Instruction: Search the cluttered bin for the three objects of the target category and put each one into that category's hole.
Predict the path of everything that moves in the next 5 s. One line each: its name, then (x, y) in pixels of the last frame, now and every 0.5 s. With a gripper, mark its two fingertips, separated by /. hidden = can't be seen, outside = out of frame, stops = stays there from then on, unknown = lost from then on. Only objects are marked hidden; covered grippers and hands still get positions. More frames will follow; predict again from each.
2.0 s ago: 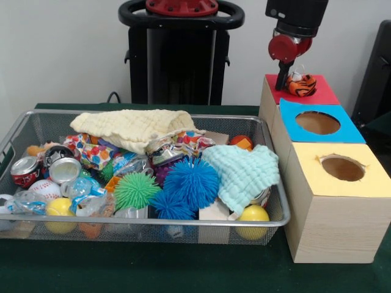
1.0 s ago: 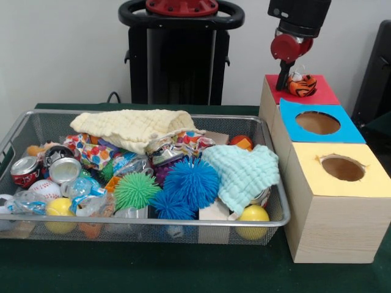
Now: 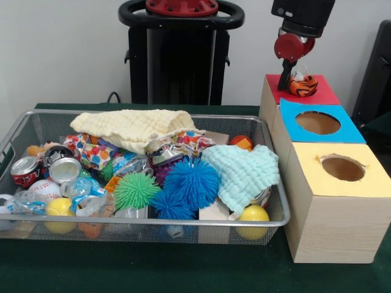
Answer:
robot gripper: (280, 90)/(282, 87) (280, 90)/(282, 87) (281, 90)/(282, 87) (281, 90)/(282, 87) (282, 89)/(283, 86) (284, 86)/(286, 83) (288, 80)/(289, 78) (289, 78)/(290, 76) (289, 78)/(290, 76) (292, 76)/(294, 74) (298, 75)/(299, 73)

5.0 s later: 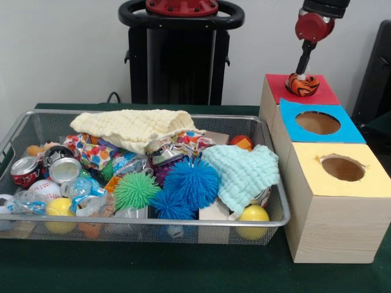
robot gripper: (299, 74)/(300, 73) (294, 82)/(296, 81) (291, 87)/(292, 85) (292, 85)/(294, 83) (298, 63)/(301, 62) (299, 59)/(301, 57) (294, 70)/(297, 69) (291, 85)/(293, 83) (288, 92)/(290, 90) (288, 93)/(290, 91) (287, 86)/(291, 85)

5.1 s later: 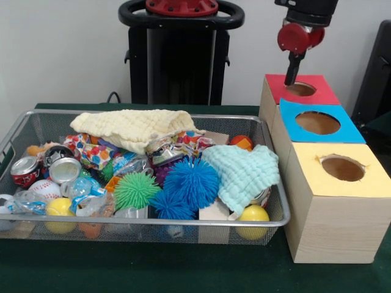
robot gripper: (287, 85)/(291, 84) (250, 80)/(257, 78) (225, 115)/(233, 112) (203, 144)/(210, 141) (148, 137)/(157, 135) (99, 119)/(114, 114) (82, 125)/(109, 114) (80, 120)/(88, 116) (71, 105)/(77, 100) (58, 104)/(63, 95) (54, 115)/(62, 95)

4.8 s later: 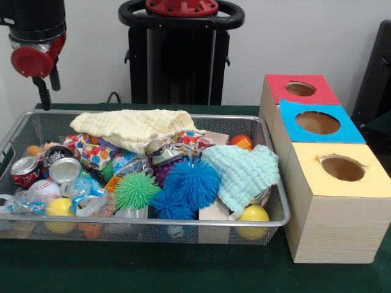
colourful polka-dot cloth: (89, 151) (89, 151) (89, 151) (89, 151) (89, 151) (89, 151) (89, 151) (89, 151) (89, 150) (86, 148) (81, 142)
robot gripper: (47, 109)/(56, 90) (69, 130)/(75, 108) (82, 149)/(88, 128) (72, 147)/(79, 127) (46, 141)/(56, 121) (28, 139)/(39, 120) (21, 140)/(32, 122) (29, 152)/(39, 135) (45, 161)/(52, 144) (53, 155)/(59, 137) (56, 148)/(61, 132)

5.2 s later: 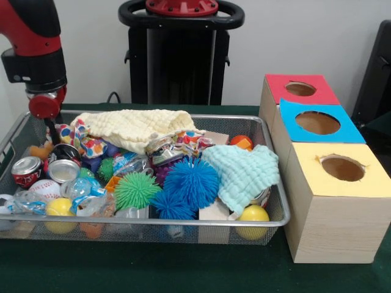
robot gripper: (57, 145)/(61, 130) (67, 146)/(70, 133) (60, 146)/(64, 133) (45, 142)/(50, 127) (37, 139)/(44, 126) (59, 150)/(63, 137) (66, 154)/(69, 141) (62, 152)/(66, 140) (55, 150)/(60, 138) stops

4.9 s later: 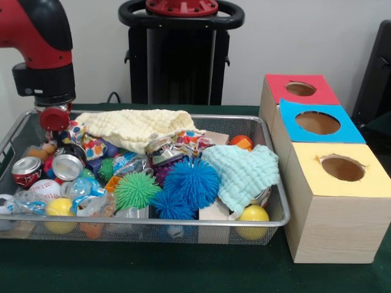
robot gripper: (62, 154)/(65, 142) (34, 138)/(41, 127) (12, 105)/(20, 94) (27, 125)/(33, 113) (40, 141)/(46, 128) (33, 145)/(39, 132) (30, 151)/(37, 139) (41, 160)/(47, 147) (44, 164)/(50, 151) (29, 155)/(36, 142) (22, 143)/(29, 131)

